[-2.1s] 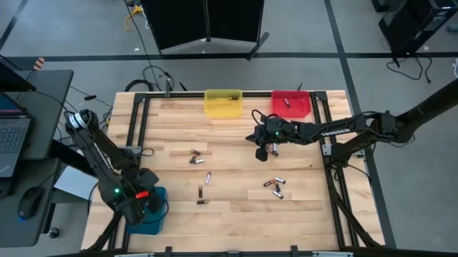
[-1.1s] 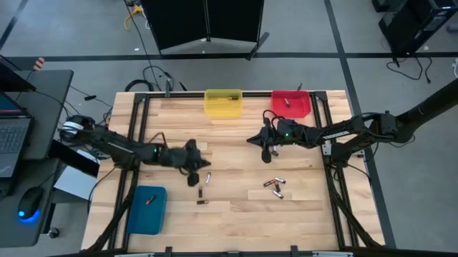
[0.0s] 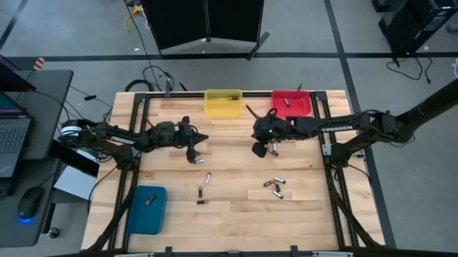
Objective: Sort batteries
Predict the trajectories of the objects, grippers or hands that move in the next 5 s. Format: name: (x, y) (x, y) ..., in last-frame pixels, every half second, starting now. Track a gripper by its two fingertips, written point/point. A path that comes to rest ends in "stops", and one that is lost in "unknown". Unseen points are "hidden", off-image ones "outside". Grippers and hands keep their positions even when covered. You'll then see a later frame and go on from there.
robot's right gripper: (252, 137)/(252, 136) (261, 151)/(262, 151) (262, 159)/(263, 158) (266, 165)/(267, 164) (259, 153)/(260, 152) (250, 125)/(252, 123) (242, 106)/(248, 104) (237, 98)/(243, 96) (243, 99)/(243, 98) (239, 93)/(239, 92) (234, 88)/(234, 88)

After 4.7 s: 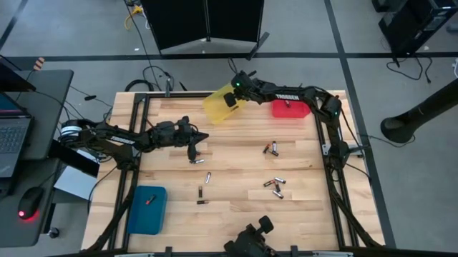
robot's right gripper: (236, 90)/(236, 90) (233, 87)/(233, 87) (227, 83)/(228, 83) (231, 84)/(232, 84) (243, 93)/(243, 93) (239, 99)/(240, 99) (240, 102)/(245, 101) (240, 96)/(244, 93) (247, 117)/(247, 117) (257, 145)/(257, 145) (264, 179)/(266, 176)

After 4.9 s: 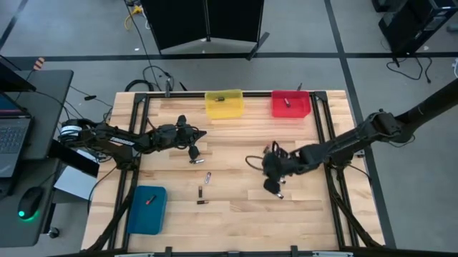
robot's right gripper: (263, 174)/(264, 172) (263, 177)/(266, 170) (273, 159)/(277, 153) (274, 157)/(278, 151) (274, 158)/(276, 155) (268, 164)/(269, 162) (239, 128)/(241, 126) (236, 104)/(237, 102) (240, 108)/(241, 107) (234, 104)/(234, 102) (233, 105)/(234, 103)

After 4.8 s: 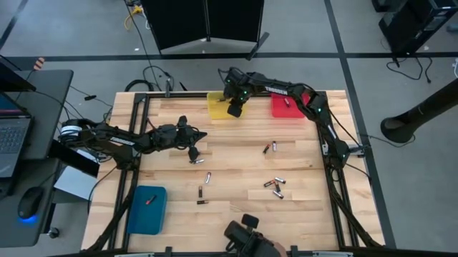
robot's left gripper: (207, 134)/(207, 134) (207, 134)/(207, 134) (207, 134)/(207, 134) (207, 134)/(207, 134) (208, 134)/(208, 135) (210, 157)/(210, 158) (204, 171)/(205, 175) (205, 172)/(207, 179) (207, 175)/(210, 182) (205, 176)/(206, 180) (210, 175)/(210, 177)
robot's right gripper: (233, 106)/(234, 104) (233, 105)/(234, 103) (234, 106)/(235, 103) (241, 95)/(241, 95) (252, 125)/(252, 124) (253, 142)/(253, 142) (251, 146)/(251, 146) stops

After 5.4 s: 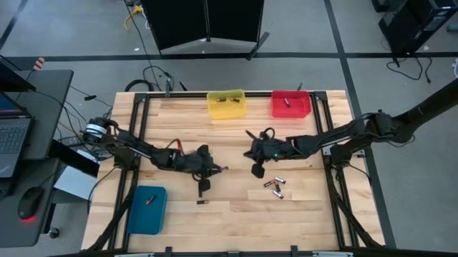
silver battery: (223, 168) (228, 168) (231, 168) (233, 168) (230, 164) (255, 130) hidden hidden hidden hidden hidden
robot's left gripper: (221, 169)/(221, 171) (226, 168)/(225, 170) (230, 169)/(230, 171) (232, 167)/(232, 170) (232, 162)/(232, 168) (230, 153)/(230, 161) stops
robot's right gripper: (244, 155)/(244, 155) (235, 167)/(236, 162) (234, 172)/(234, 165) (234, 170)/(234, 167) (232, 166)/(232, 163) (255, 134)/(256, 131) (279, 104)/(281, 103) (281, 102)/(283, 101) (278, 103)/(281, 101) (279, 98)/(285, 95) (280, 98)/(281, 97)

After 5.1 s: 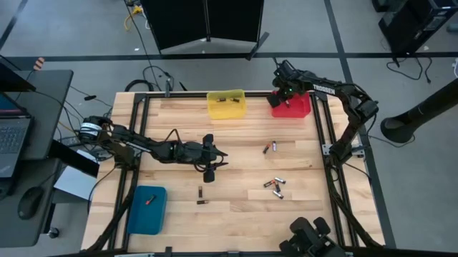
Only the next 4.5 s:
robot's left gripper: (228, 155)/(228, 163) (228, 155)/(228, 163) (228, 155)/(228, 163) (228, 155)/(228, 163) (225, 155)/(225, 163) (221, 155)/(221, 162) (220, 155)/(220, 161) (205, 166)/(205, 169) (197, 181)/(197, 181) (201, 185)/(198, 190)
robot's right gripper: (280, 98)/(280, 98) (282, 98)/(282, 98) (283, 96)/(283, 96) (278, 99)/(278, 99) (277, 99)/(277, 99) (275, 102)/(275, 102) (282, 100)/(282, 100) (278, 111)/(278, 111) (270, 127)/(270, 127) (267, 130)/(267, 130)

